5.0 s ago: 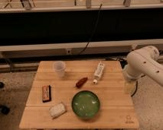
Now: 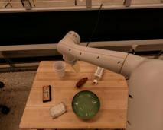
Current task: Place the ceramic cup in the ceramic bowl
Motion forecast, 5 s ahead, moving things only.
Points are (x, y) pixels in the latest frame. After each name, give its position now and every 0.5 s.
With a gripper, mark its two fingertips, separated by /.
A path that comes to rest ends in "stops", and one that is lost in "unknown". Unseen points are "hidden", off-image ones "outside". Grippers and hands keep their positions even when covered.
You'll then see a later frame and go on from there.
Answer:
white cup: (60, 69) (60, 69) (61, 69) (61, 69) (61, 69) (62, 69) (62, 69) (62, 69) stops
robot's right gripper: (77, 72)/(65, 61) (74, 73)/(62, 62) (72, 74)/(60, 65) (72, 75)/(59, 66) (71, 75)/(59, 67) (72, 75)/(59, 68) (72, 75)/(59, 68) (72, 76)/(59, 69) (70, 75)/(61, 71) (66, 73)/(65, 72) (69, 72)/(67, 71)

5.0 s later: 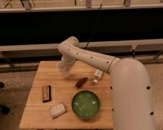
white cup: (63, 69) (65, 71) (66, 73) (68, 75) (69, 77) (70, 79) (72, 81) (73, 83) (75, 85) (76, 87) (77, 89)
green ceramic bowl: (86, 105) (86, 105) (85, 104) (85, 104) (85, 104) (85, 104) (84, 103) (84, 103) stops
robot's right gripper: (69, 72)/(67, 71) (70, 72)/(69, 71) (72, 75)/(71, 74) (73, 78)/(71, 78) (75, 83)/(73, 82) (78, 88)/(77, 87) (81, 92)/(79, 91) (82, 96)/(80, 95) (82, 95)/(81, 94) (83, 95)/(81, 94) (83, 94)/(82, 93)

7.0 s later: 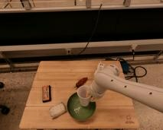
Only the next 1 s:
white cup: (84, 96) (86, 103) (86, 103)
robot's right gripper: (96, 105)/(83, 95) (98, 110)/(82, 97) (98, 108)/(81, 94)

